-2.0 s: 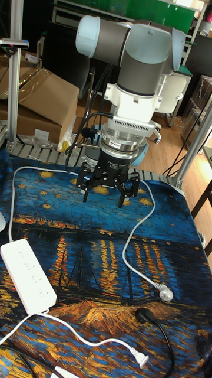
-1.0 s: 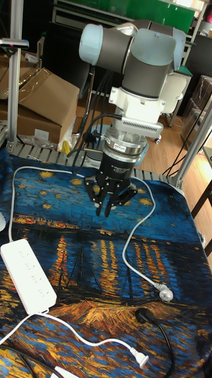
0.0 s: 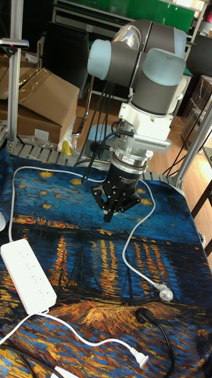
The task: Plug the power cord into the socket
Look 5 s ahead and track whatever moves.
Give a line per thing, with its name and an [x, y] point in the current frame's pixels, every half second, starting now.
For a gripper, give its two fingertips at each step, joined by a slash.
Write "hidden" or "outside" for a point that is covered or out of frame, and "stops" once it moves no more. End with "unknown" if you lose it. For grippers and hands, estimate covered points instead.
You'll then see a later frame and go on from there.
black two-finger gripper: [106, 222]/[109, 222] [104, 220]/[107, 221] [103, 219]/[106, 220] [104, 218]/[107, 218] [110, 227]/[112, 228] [117, 240]/[119, 241] [123, 252]/[126, 254] [129, 265]/[131, 267] [134, 277]/[136, 279] [138, 287]/[139, 290] [140, 295]/[142, 298]

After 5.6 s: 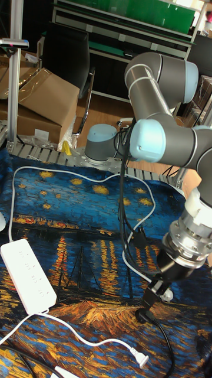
black two-finger gripper: [144, 305]/[144, 308] [147, 308]/[147, 313] [148, 311]/[147, 318] [148, 315]/[147, 323] [147, 315]/[146, 323] [147, 315]/[145, 323] [147, 315]/[145, 323] [147, 314]/[145, 323] [147, 314]/[145, 322] [147, 314]/[145, 322] [146, 311]/[144, 318]

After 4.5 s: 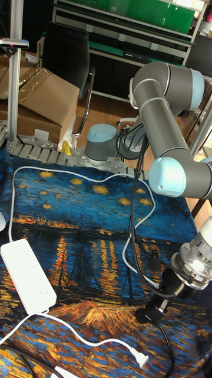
black power plug: [146, 316] [145, 314] [145, 309] [143, 297] [136, 280] [128, 277] [127, 278] [127, 278] [109, 276] [89, 276] [78, 276]
black two-finger gripper: [147, 314]/[145, 322] [146, 311]/[144, 318] [146, 306]/[143, 313] [143, 294]/[141, 301] [136, 277]/[134, 284] [127, 274]/[126, 281] [126, 275]/[126, 282] [126, 275]/[126, 282] [107, 273]/[108, 280] [87, 273]/[88, 280] [77, 273]/[77, 280]

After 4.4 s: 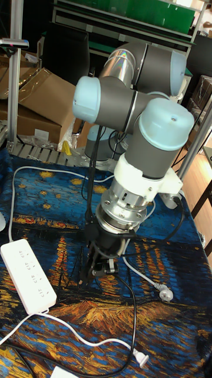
black power plug: [91, 276] [80, 276] [70, 277] [53, 270] [43, 270] [48, 268] [47, 267] [45, 268] [44, 269] [43, 269] [42, 268]
black two-finger gripper: [89, 273]/[90, 280] [79, 273]/[80, 280] [68, 274]/[69, 281] [51, 267]/[53, 274] [41, 267]/[43, 274] [45, 265]/[48, 272] [44, 264]/[47, 271] [43, 265]/[46, 272] [42, 266]/[44, 272] [40, 265]/[43, 272] [40, 265]/[42, 272]

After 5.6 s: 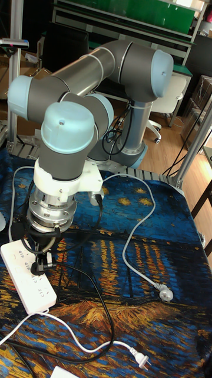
black power plug: [40, 268] [36, 263] [33, 259] [34, 256] [35, 257] stops
black two-finger gripper: [38, 264]/[40, 271] [35, 260]/[36, 267] [31, 255]/[33, 263] [32, 252]/[34, 259] [33, 254]/[35, 261] stops

